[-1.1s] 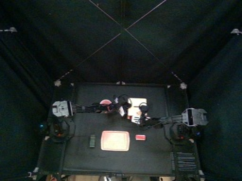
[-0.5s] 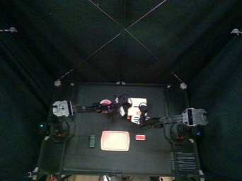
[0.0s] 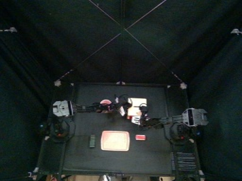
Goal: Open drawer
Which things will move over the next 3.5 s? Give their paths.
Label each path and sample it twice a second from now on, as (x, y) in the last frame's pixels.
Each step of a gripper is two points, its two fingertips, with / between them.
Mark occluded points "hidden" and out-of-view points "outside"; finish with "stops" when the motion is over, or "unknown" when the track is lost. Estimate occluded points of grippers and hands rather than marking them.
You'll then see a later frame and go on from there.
wooden drawer with red front: (135, 115) (135, 117) (135, 119) (135, 120) (135, 121) stops
robot's right gripper: (133, 121)/(137, 122) (133, 125)/(137, 125) (134, 129)/(138, 129) (133, 131)/(138, 131) (133, 132)/(137, 132) (133, 133)/(137, 133) (133, 133)/(137, 133) (132, 135)/(138, 134)

